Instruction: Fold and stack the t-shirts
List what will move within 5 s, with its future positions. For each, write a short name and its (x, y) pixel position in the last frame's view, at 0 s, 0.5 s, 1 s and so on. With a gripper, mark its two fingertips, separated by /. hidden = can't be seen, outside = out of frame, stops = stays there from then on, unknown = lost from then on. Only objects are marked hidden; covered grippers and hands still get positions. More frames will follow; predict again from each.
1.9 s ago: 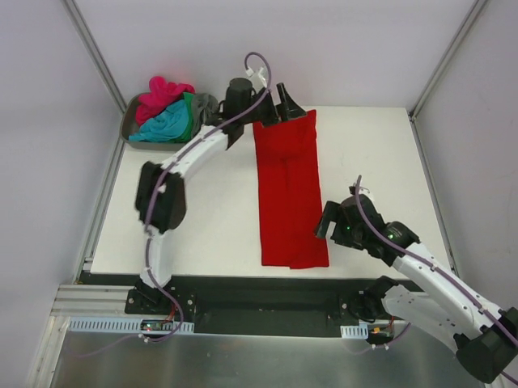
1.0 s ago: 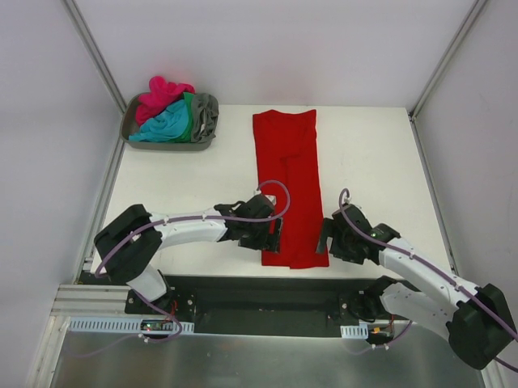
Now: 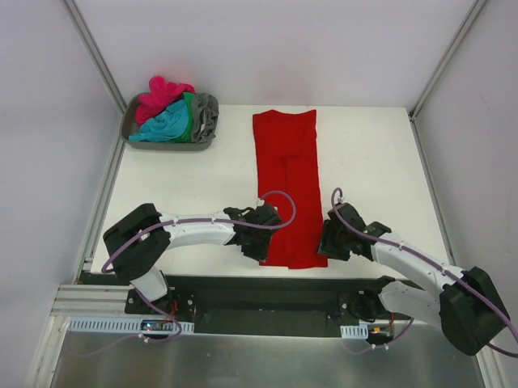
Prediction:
red t-shirt: (290, 190) (289, 191) (287, 194) (287, 195) (285, 196) (284, 181) (284, 172) (284, 165) stops
robot's left gripper: (262, 260)/(266, 261) (262, 262)/(262, 262) (258, 264)/(258, 264) (256, 265)/(256, 265) (253, 267)/(253, 267) (255, 229)/(255, 229) (258, 180)/(258, 180) (261, 167)/(261, 167) (259, 168)/(260, 168) (245, 173)/(268, 169) (224, 193)/(248, 189)
robot's right gripper: (317, 253)/(327, 256) (314, 257)/(322, 260) (317, 267)/(325, 271) (321, 272)/(321, 272) (317, 273)/(317, 273) (307, 241)/(307, 241) (313, 193)/(313, 193) (313, 171)/(313, 171) (312, 172)/(312, 172) (306, 163)/(326, 171) (279, 175)/(302, 179)

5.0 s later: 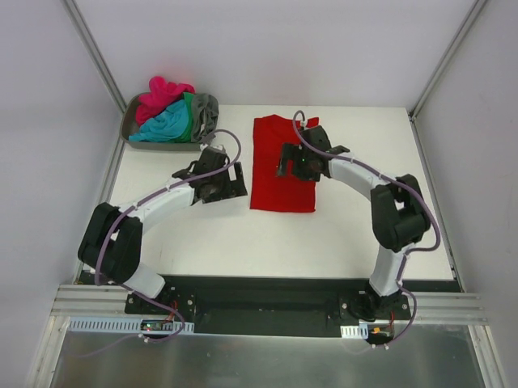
red t-shirt: (284, 164) (284, 164) (284, 164) (284, 164) (284, 166) (283, 167) (281, 174) (276, 191) (274, 208) (274, 202) (273, 197)
robot's left gripper: (222, 197)/(247, 192) (239, 201)/(257, 196) (251, 201)/(257, 199) (254, 204)/(258, 202) (257, 207)/(257, 207) (256, 209)/(256, 209) (256, 209)/(256, 209) (249, 230)/(249, 230) (244, 239)/(244, 239) (245, 211)/(245, 211) (239, 191)/(239, 191)
robot's right gripper: (278, 175)/(300, 178) (292, 190)/(316, 195) (303, 204)/(327, 211) (303, 204)/(326, 212) (302, 206)/(325, 214) (302, 209)/(321, 217) (309, 214)/(311, 215) (308, 233)/(308, 233) (313, 241)/(313, 241) (314, 213)/(314, 213) (306, 186)/(306, 186)

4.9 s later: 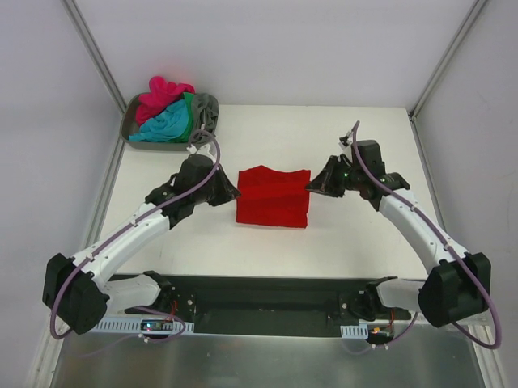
red t-shirt: (273, 197) (273, 197) (274, 193) (275, 188) (277, 189) (278, 188) (277, 188) (278, 194) stops
robot's left gripper: (240, 192)/(240, 192) (241, 178)/(241, 178) (244, 169)/(244, 169) (248, 164)/(248, 164) (249, 165)/(254, 163) (239, 166)/(262, 161) (254, 190)/(273, 187) (257, 206)/(277, 204) (254, 182)/(276, 181) (250, 182)/(271, 178) (247, 180)/(268, 178)
robot's right gripper: (307, 188)/(307, 188) (307, 181)/(307, 181) (306, 171)/(306, 171) (306, 166)/(306, 166) (308, 164)/(311, 167) (308, 154)/(327, 165) (284, 156)/(302, 165) (288, 160)/(307, 169) (299, 178)/(321, 184) (297, 198)/(319, 205) (303, 205)/(311, 207)

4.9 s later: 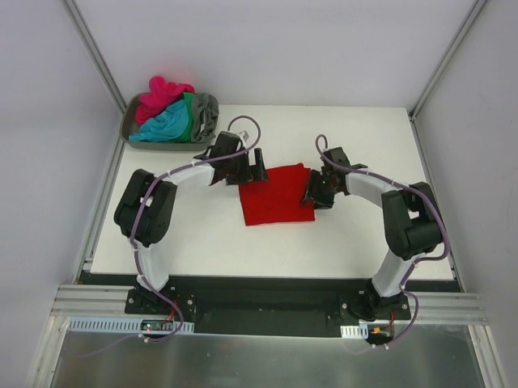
red t-shirt: (277, 195) (299, 204) (353, 216) (386, 223) (392, 224) (391, 221) (388, 218) (388, 217) (388, 217) (390, 214) (391, 212)
robot's left gripper: (248, 181)/(269, 178) (228, 187)/(251, 186) (217, 186)/(241, 186) (210, 185)/(235, 183) (210, 185)/(235, 183) (208, 185)/(232, 183) (208, 185)/(232, 182) (211, 184)/(235, 182) (210, 189)/(233, 186) (206, 194)/(229, 190) (187, 211)/(212, 201)
robot's right gripper: (301, 204)/(312, 208) (329, 215)/(331, 215) (392, 226)/(394, 227) (427, 232)/(429, 232) (429, 233)/(431, 233) (428, 231)/(430, 232) (422, 221)/(441, 231) (384, 222)/(406, 242) (362, 219)/(380, 239) (360, 210)/(378, 229) (354, 194)/(376, 207)

